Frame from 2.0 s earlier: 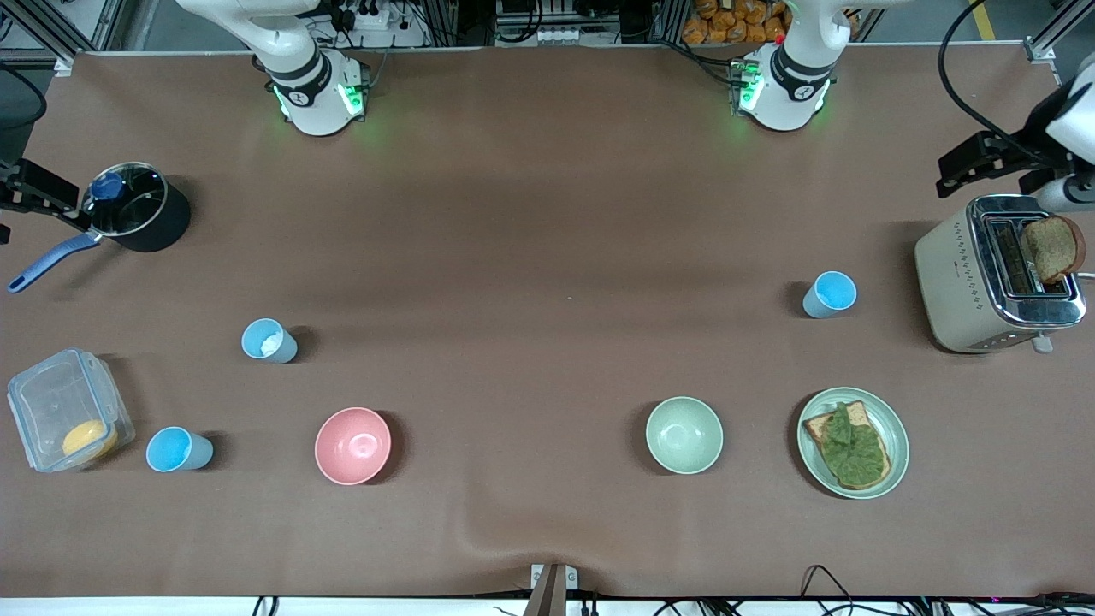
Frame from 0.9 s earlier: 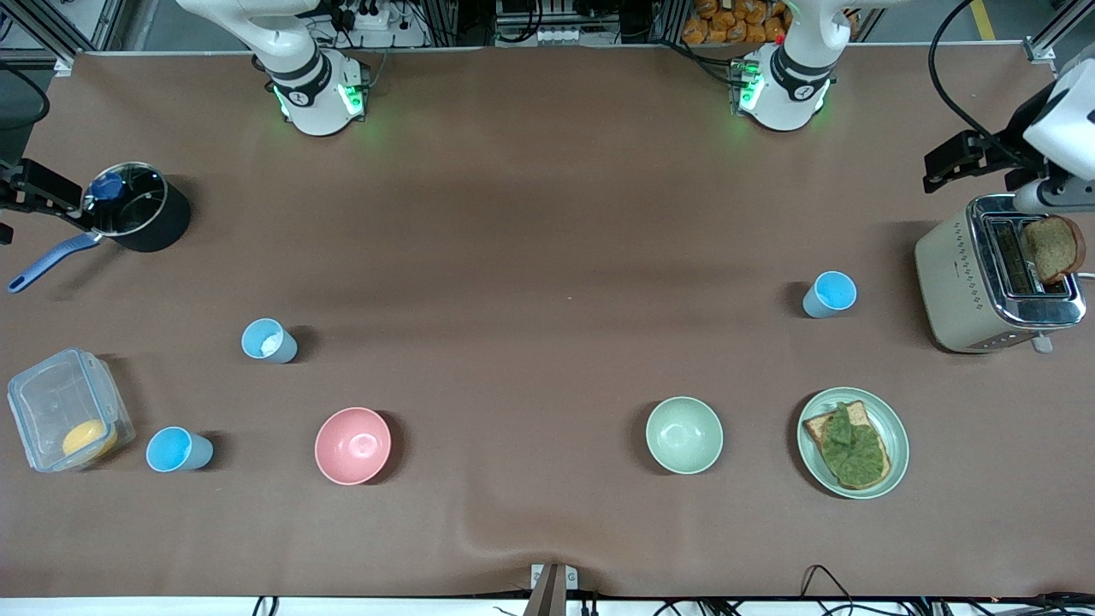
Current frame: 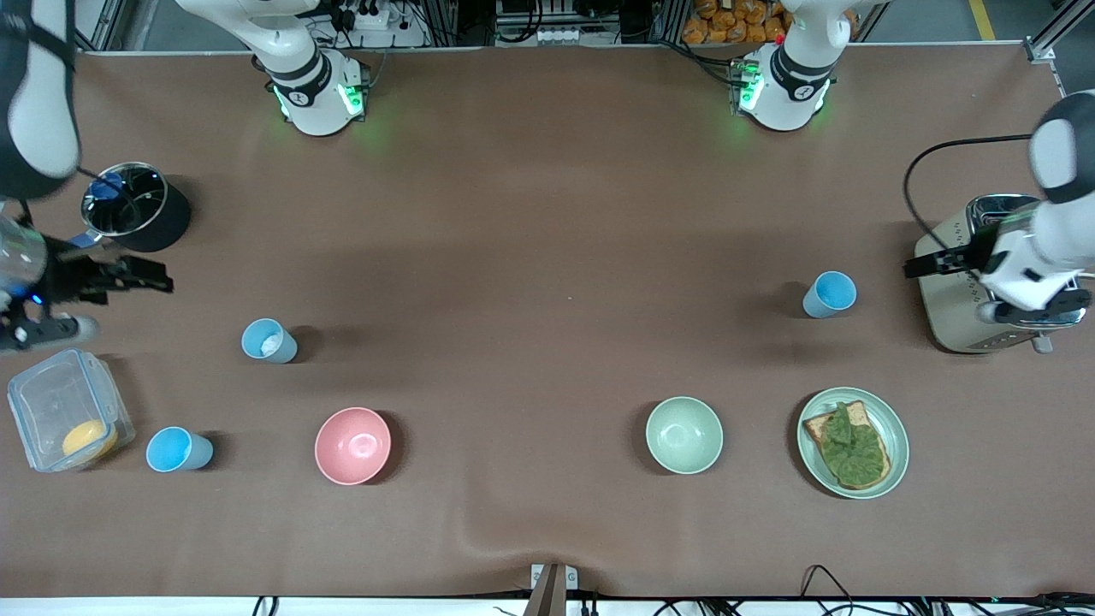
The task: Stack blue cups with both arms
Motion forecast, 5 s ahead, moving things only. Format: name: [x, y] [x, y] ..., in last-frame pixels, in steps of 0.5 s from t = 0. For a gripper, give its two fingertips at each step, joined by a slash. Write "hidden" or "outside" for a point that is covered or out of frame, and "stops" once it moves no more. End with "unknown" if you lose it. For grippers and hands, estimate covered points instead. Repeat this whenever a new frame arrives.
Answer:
pale blue cup: [269, 341] [269, 341] [271, 341] [273, 341] [284, 339] [335, 327] [463, 270] [505, 259] [532, 253] stops
bright blue cup: [830, 294] [830, 294] [832, 296] [835, 297] [834, 304] [825, 305] [832, 299] [832, 304] [786, 301] [706, 276] [664, 252]
robot's left gripper: [908, 274]/[962, 263] [855, 280]/[901, 272] [836, 286]/[879, 279] [840, 297]/[866, 293] [856, 308]/[858, 307] [843, 303]/[844, 303] [850, 295]/[851, 294] [850, 302]/[852, 301] [807, 301]/[809, 301] [717, 273]/[718, 272] [685, 252]/[686, 252]
robot's right gripper: [108, 298]/[169, 287] [145, 347]/[197, 342] [199, 346]/[244, 342] [237, 345]/[272, 341] [265, 344]/[267, 344] [319, 330]/[320, 330] [453, 272]/[455, 272] [490, 260]/[491, 260] [519, 258]/[520, 257] [510, 258]/[533, 252] [441, 271]/[492, 265]

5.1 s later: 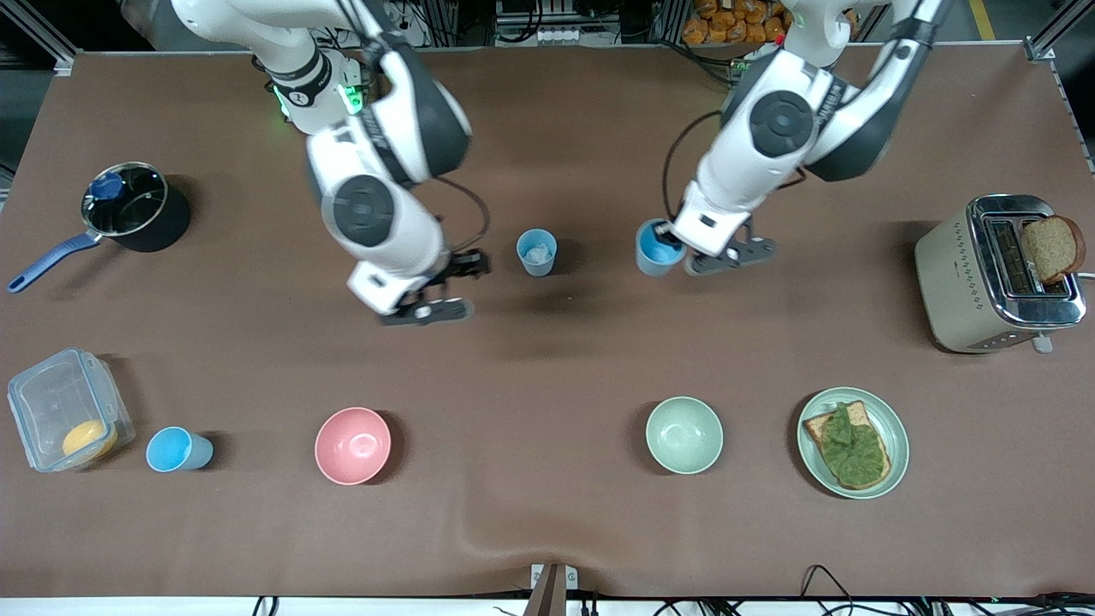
bright blue cup: [659, 248] [575, 220] [530, 241] stops
robot's left gripper: [675, 247]/[676, 246] [592, 211]/[593, 211] [546, 231]/[547, 231] [545, 234]/[546, 233] [548, 233]/[549, 233] [547, 239]/[557, 236] [532, 256]/[576, 243] [634, 305]/[686, 287] [783, 306]/[845, 292] [894, 237]/[965, 225] [893, 188]/[969, 183]
robot's right gripper: [424, 278]/[476, 273] [246, 327]/[308, 327] [119, 295]/[185, 301] [82, 285]/[142, 293] [69, 268]/[132, 271] [76, 252]/[139, 254] [76, 247]/[140, 249] stops

